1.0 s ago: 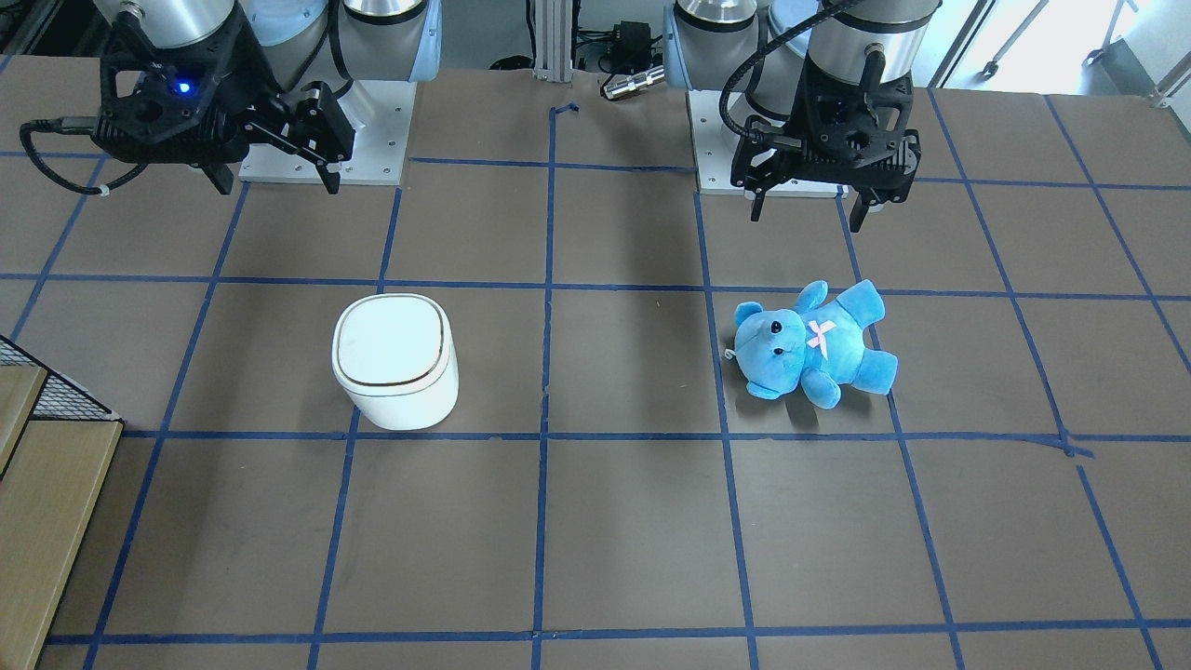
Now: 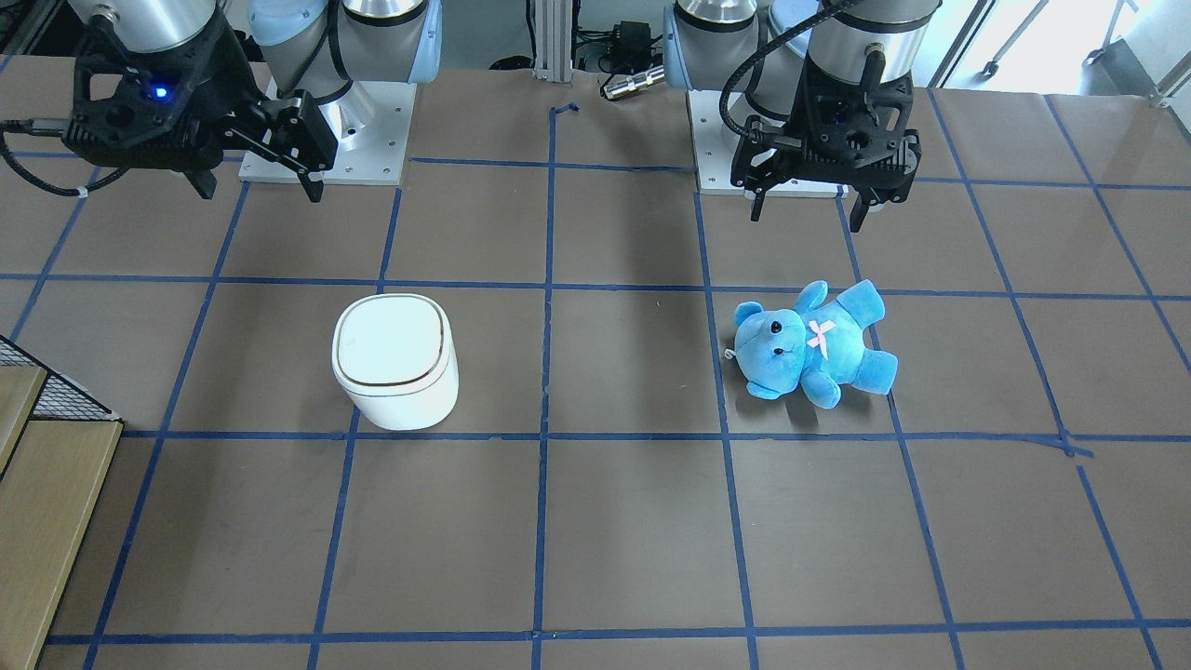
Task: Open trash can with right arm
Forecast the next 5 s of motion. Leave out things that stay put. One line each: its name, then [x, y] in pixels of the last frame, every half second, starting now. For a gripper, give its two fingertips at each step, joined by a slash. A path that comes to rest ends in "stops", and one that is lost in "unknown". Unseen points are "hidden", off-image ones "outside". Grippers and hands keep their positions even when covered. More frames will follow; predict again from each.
robot's right gripper: [309, 197]/[211, 191] [297, 203]/[199, 195] [298, 203]/[200, 196] [297, 204]/[200, 197] [297, 204]/[200, 197] [294, 205]/[197, 197] [293, 205]/[196, 197] [289, 210]/[199, 203] [280, 233]/[242, 230] [287, 257]/[286, 257] [314, 283]/[314, 283]

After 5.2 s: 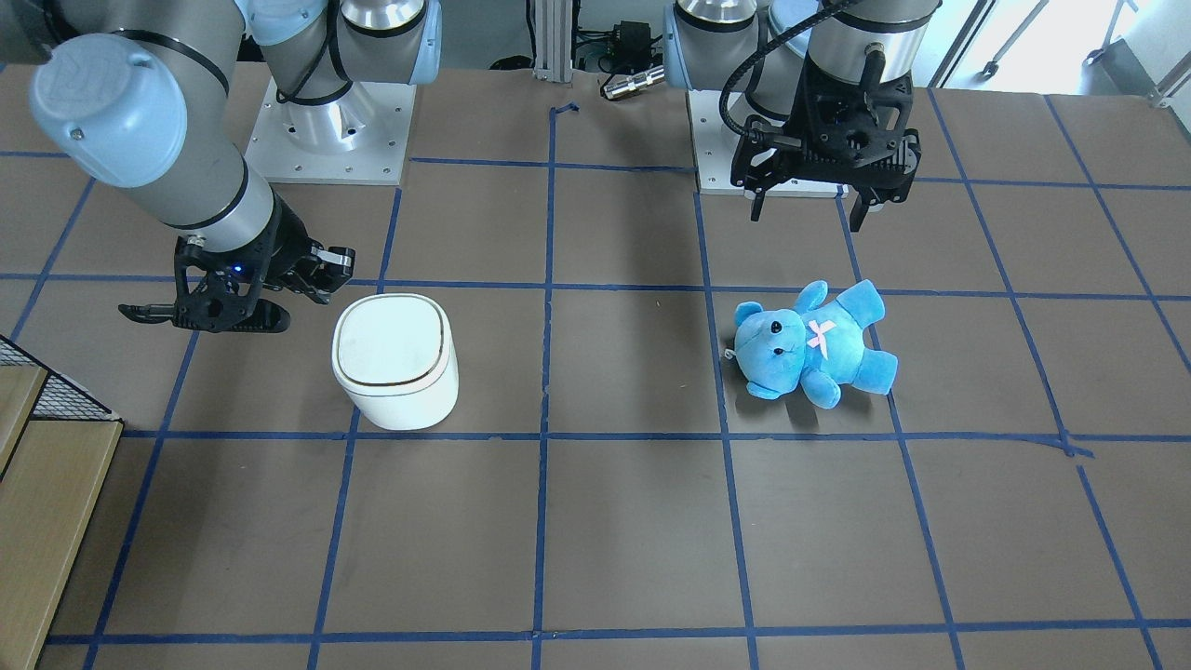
robot's right gripper: [321, 293]/[321, 293] [331, 313]/[330, 313] [335, 317]/[334, 317] [342, 322]/[341, 322] [347, 327]/[346, 327] [348, 330]/[348, 330] [349, 332]/[348, 332] [333, 323]/[328, 322] [315, 283]/[241, 278] [287, 234]/[187, 227] [288, 233]/[187, 225]

